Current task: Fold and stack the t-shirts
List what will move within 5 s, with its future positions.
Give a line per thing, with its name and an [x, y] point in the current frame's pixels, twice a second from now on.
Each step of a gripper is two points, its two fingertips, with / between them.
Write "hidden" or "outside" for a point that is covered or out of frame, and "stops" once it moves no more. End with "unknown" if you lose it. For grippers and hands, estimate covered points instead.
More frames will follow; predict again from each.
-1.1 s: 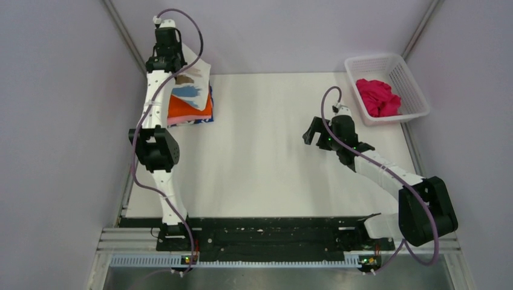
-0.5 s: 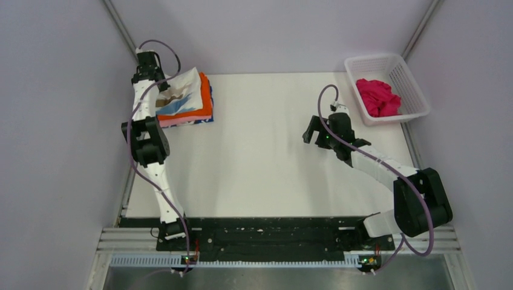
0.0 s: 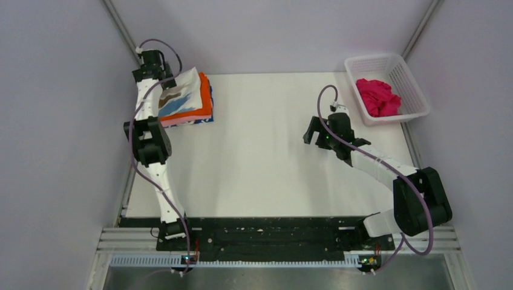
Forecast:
robot's left gripper: [148, 92]/[168, 85] [177, 74]/[198, 70] [190, 92]/[205, 92] [188, 93]/[200, 93] [187, 92]/[194, 92] [185, 91]/[194, 91] [187, 92]/[196, 92] [190, 95]/[195, 95] [194, 94]/[194, 94] [195, 85]/[195, 85] [195, 95]/[208, 94]

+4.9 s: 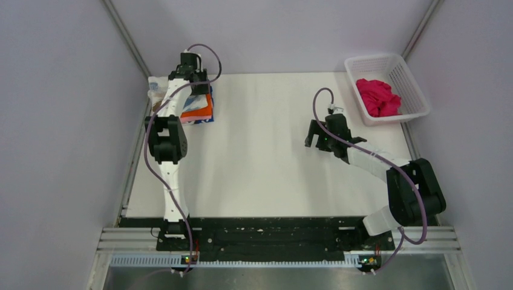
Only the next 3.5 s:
robot's left gripper: [196, 93]/[206, 92] [177, 84]/[198, 80] [156, 87]/[174, 78] [158, 90]/[175, 83] [179, 67]/[197, 61] [206, 84]/[221, 78] [202, 82]/[219, 76] [213, 89]/[235, 85]
robot's right gripper: [307, 140]/[328, 144] [308, 141]/[328, 145] [308, 142]/[328, 146] [308, 142]/[329, 146] [308, 139]/[328, 143] [308, 139]/[328, 143] [308, 136]/[328, 141] [322, 135]/[342, 142]

